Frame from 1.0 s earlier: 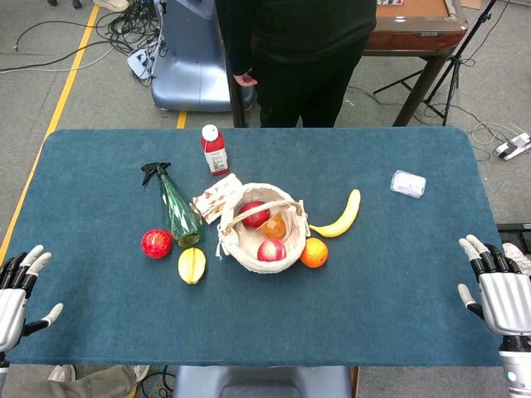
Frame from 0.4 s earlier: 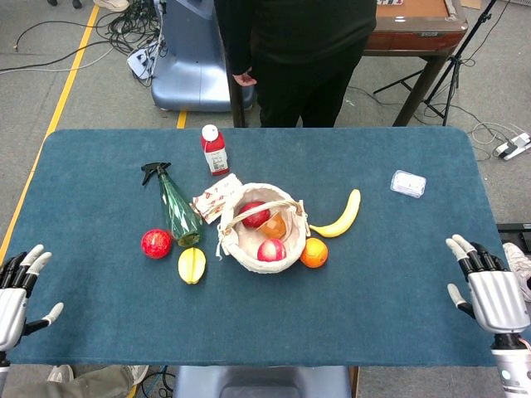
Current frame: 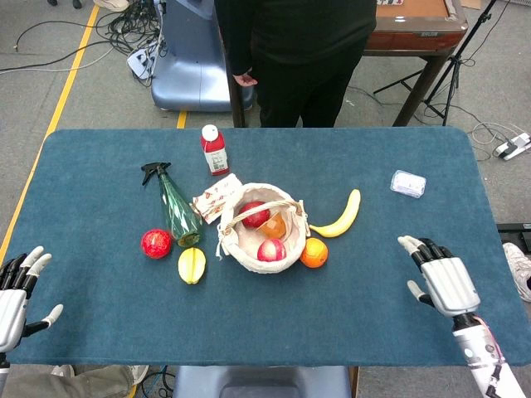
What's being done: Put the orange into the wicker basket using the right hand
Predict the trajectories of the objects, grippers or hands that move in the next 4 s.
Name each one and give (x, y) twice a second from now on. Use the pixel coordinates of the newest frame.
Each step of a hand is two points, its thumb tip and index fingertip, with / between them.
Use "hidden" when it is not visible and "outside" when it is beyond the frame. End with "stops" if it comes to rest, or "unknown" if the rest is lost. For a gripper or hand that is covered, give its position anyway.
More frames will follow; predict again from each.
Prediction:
orange: (314, 253) (314, 253) (314, 253) (313, 254) (319, 256) (319, 253) (295, 242) (284, 232) (285, 233)
right robot hand: (410, 283)/(399, 239) (359, 280)/(346, 237) (337, 276)/(327, 235) (323, 273)/(314, 235) (326, 272)/(318, 237) (327, 270)/(318, 234) (311, 265)/(299, 224) (347, 264)/(338, 215) (402, 269)/(402, 217)

